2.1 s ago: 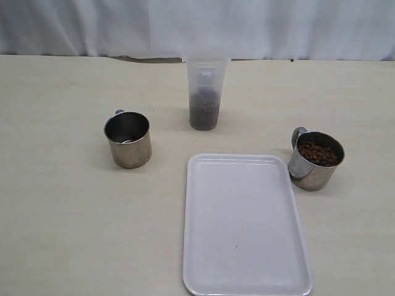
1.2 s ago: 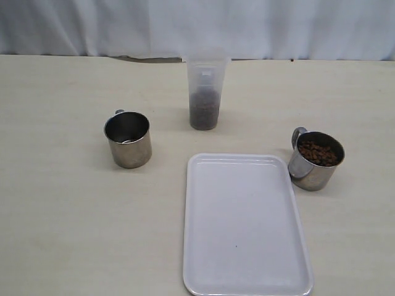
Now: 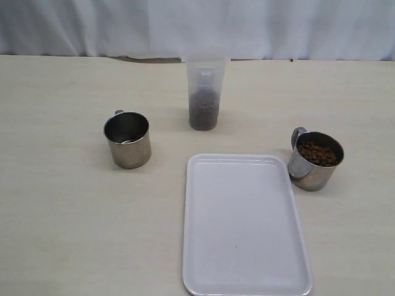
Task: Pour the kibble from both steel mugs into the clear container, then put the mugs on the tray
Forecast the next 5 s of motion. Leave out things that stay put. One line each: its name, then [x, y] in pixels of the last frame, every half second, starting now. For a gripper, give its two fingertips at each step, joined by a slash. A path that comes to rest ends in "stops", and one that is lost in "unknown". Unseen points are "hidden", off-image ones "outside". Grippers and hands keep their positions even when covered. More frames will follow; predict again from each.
robot's right gripper: outside outside outside outside outside [373, 189]/[376, 189] [331, 187]/[334, 186] [320, 192]/[331, 190] [308, 194]/[342, 187] [310, 191]/[344, 185] [307, 186]/[340, 180]

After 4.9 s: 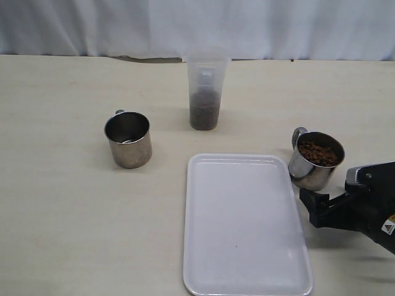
steel mug with handle: [315, 160] [315, 160] [315, 160] [314, 156] [314, 155] [309, 152] [307, 150] [307, 149] [318, 128] [333, 85] [334, 38]
robot's right gripper: [308, 192]/[341, 185] [299, 169]/[330, 161] [292, 171]/[322, 163] [290, 164]/[319, 156] [291, 162]/[320, 154] [281, 158]/[308, 146] [280, 157]/[308, 147] [283, 156]/[308, 147] [293, 135]/[320, 129] [312, 101]/[343, 92] [310, 50]/[339, 36]

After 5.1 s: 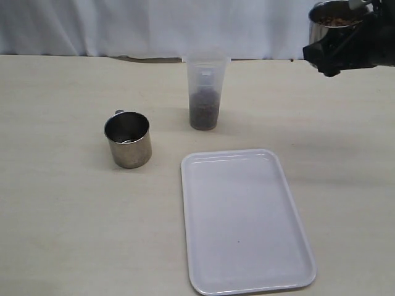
steel mug with handle: [333, 29] [297, 19] [301, 15] [287, 36] [272, 34] [260, 26] [256, 19] [242, 25] [240, 24] [237, 21] [237, 25]
robot's right gripper: [304, 49]/[334, 33] [272, 39]/[301, 23] [278, 29]/[310, 15] [274, 63]/[302, 40] [254, 60]/[279, 36] [250, 53]/[271, 27] [255, 43]/[275, 15] [240, 49]/[255, 17] [240, 43]/[255, 10] [241, 41]/[254, 8] [237, 42]/[245, 7]

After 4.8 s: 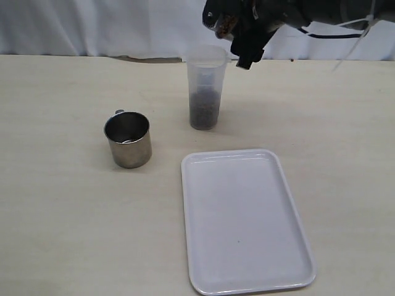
steel mug with handle: [238, 25] [236, 25] [237, 24] [239, 22] [233, 23] [231, 24] [230, 32] stops
robot's right gripper: [240, 42]/[251, 9] [240, 40]/[248, 5] [244, 36]/outside [247, 32]/outside [239, 33]/outside [238, 33]/outside [239, 41]/[236, 6] [241, 39]/[236, 4] [243, 36]/[236, 2] stops

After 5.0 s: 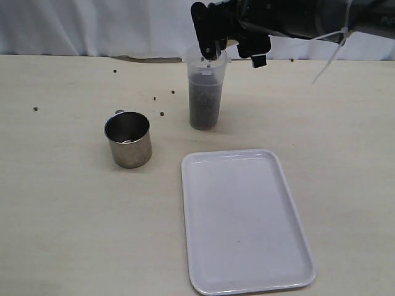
steel mug with handle: [230, 29] [228, 26] [227, 25] [227, 24] [228, 24] [227, 23] [224, 22] [220, 23] [218, 26] [219, 27] [222, 28]
robot's right gripper: [244, 35]/[236, 1] [238, 27]/outside [242, 26]/outside [244, 22]/outside [246, 19]/outside [243, 16]/outside [238, 8]/outside [231, 6]/outside [234, 8]/outside [235, 7]/outside [240, 16]/outside

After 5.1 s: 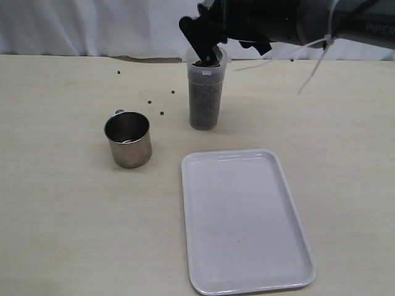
steel mug with handle: [223, 28] [316, 10] [311, 130] [291, 142] [272, 155] [259, 164] [256, 171] [254, 177] stops
robot's right gripper: [243, 21]/outside [322, 32]/[351, 4] [287, 144]/[314, 133] [257, 158]/[277, 143] [245, 177]/[261, 159] [240, 181]/[256, 159] [240, 181]/[255, 157] [247, 186]/[264, 158] [264, 171]/[289, 146] [299, 148]/[335, 127] outside

